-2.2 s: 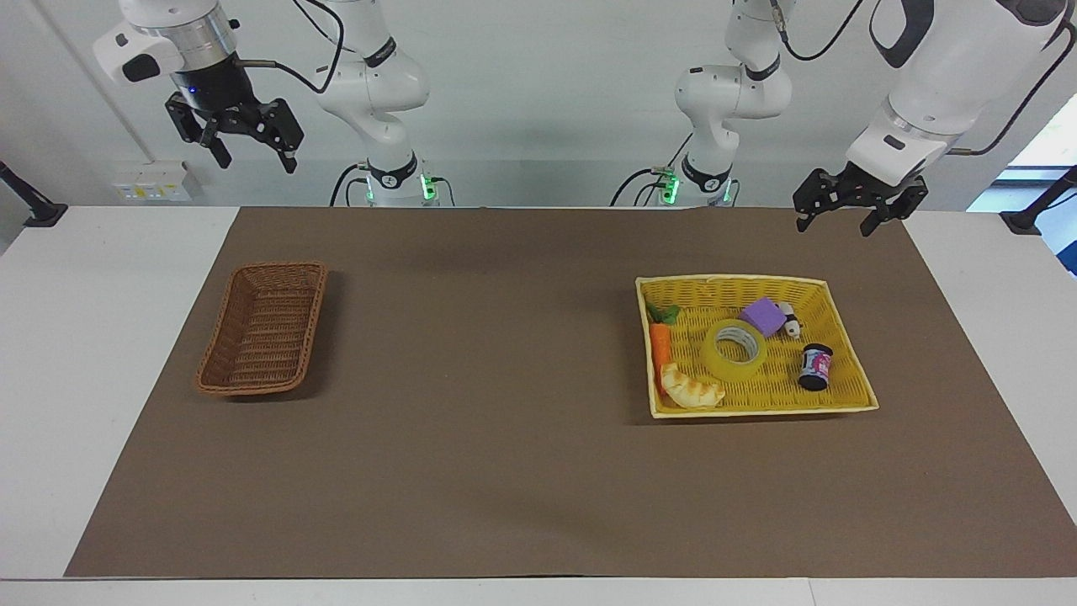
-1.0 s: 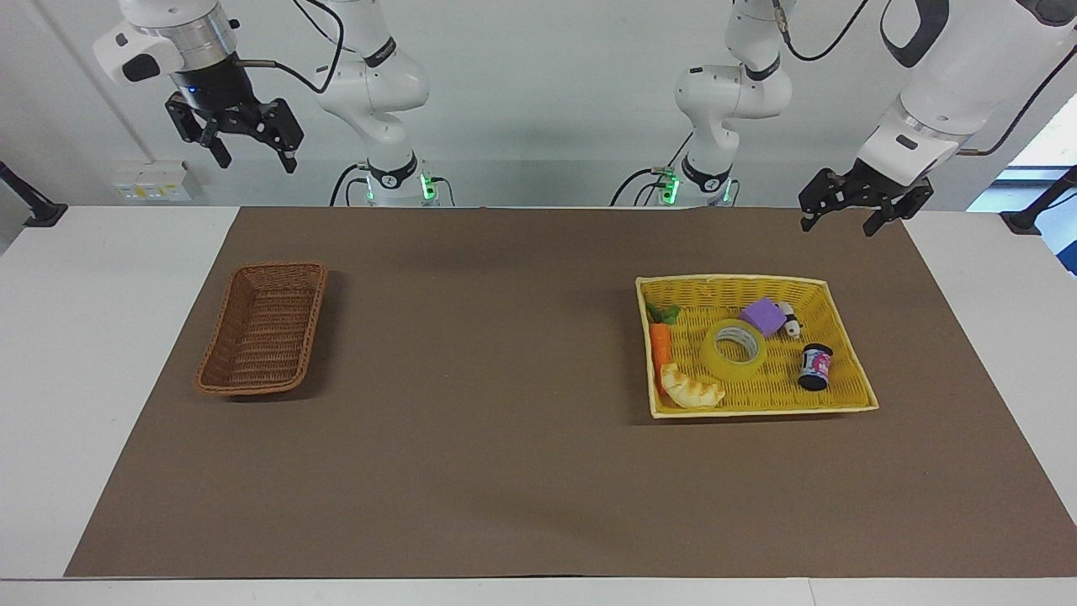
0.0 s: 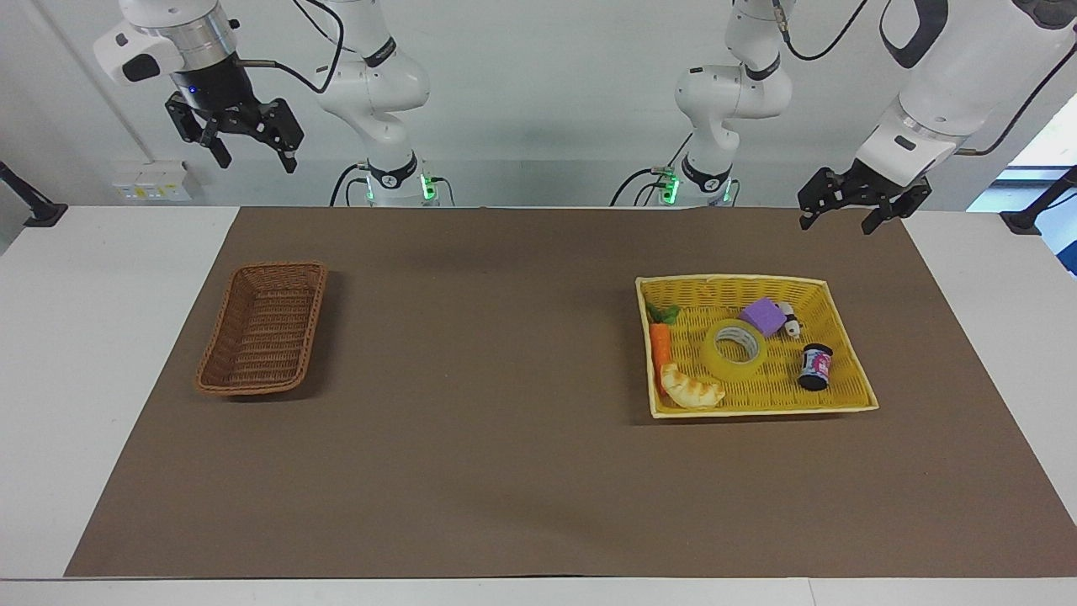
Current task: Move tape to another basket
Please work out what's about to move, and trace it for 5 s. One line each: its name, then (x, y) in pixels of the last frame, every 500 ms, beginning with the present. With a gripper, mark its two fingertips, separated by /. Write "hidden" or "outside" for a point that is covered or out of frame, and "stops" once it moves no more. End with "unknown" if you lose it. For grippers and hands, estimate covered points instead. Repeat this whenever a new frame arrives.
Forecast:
yellow tape roll: (734, 348) (734, 348) (734, 348) (734, 348) (734, 348) (734, 348) (737, 346) (742, 340) (757, 318) (686, 294) (605, 270)
robot's left gripper: (807, 225)/(865, 229) (806, 239)/(863, 243) (794, 282)/(848, 284) (785, 310)/(837, 316) (765, 344)/(814, 351) (745, 346)/(791, 354) (747, 351)/(768, 355) (761, 348)/(772, 350) (777, 325)/(788, 327) (710, 299)/(721, 301) (624, 277)/(635, 278)
robot's right gripper: (229, 163)/(290, 168) (229, 163)/(290, 168) (229, 163)/(290, 168) (229, 163)/(290, 168) (229, 163)/(290, 168) (229, 163)/(290, 168) (229, 163)/(290, 168) (229, 163)/(290, 168) (237, 164)/(294, 166) (274, 167)/(324, 158) (337, 202)/(385, 191)

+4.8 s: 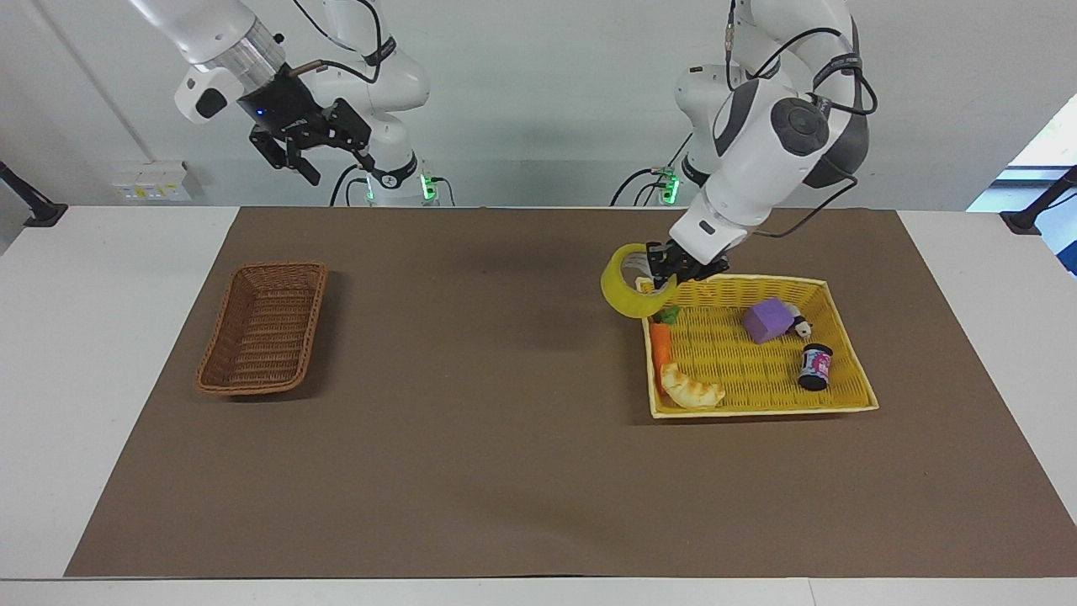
yellow tape roll: (638, 279) (571, 259) (503, 241) (470, 231) (459, 229) (455, 228) (448, 234) (432, 240) (348, 259) (286, 294) (270, 313)
robot's left gripper: (660, 287)/(671, 288) (588, 265)/(599, 266) (524, 249)/(535, 251) (486, 240)/(496, 243) (476, 238)/(487, 242) (471, 236)/(481, 240) (464, 232)/(500, 245) (494, 243)/(540, 256) (592, 280)/(636, 285) (709, 294)/(759, 308) (787, 278)/(845, 284)
robot's right gripper: (318, 180)/(368, 167) (366, 225)/(411, 214) (413, 239)/(451, 230) (427, 238)/(464, 228) (428, 239)/(463, 227) (449, 236)/(457, 233) (449, 236)/(449, 236) (437, 240)/(437, 240) (342, 263)/(342, 263) (282, 293)/(282, 293) (269, 319)/(269, 319)

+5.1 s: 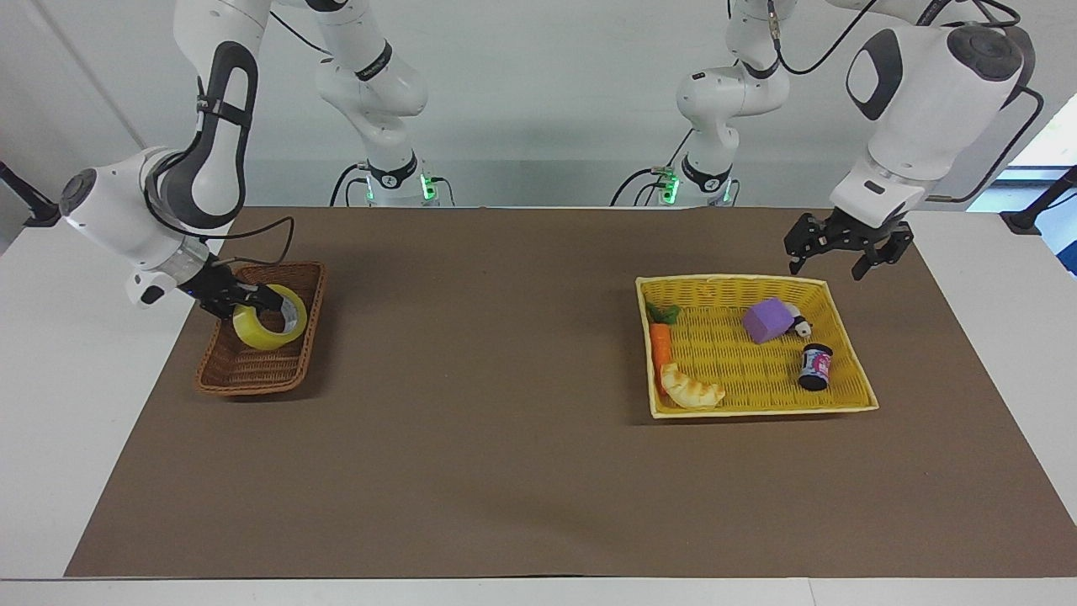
robot's left gripper: (797, 270)/(856, 275) (809, 264)/(867, 268) (827, 251)/(887, 254) (825, 240)/(885, 244) (828, 228)/(889, 233) (836, 229)/(897, 232) stops
robot's right gripper: (267, 320)/(267, 320) (258, 322)/(278, 319) (233, 325)/(273, 317) (224, 330)/(273, 320) (247, 304)/(302, 303) (248, 235)/(304, 241) (221, 184)/(278, 191) (216, 181)/(273, 186) (216, 173)/(278, 177) stops

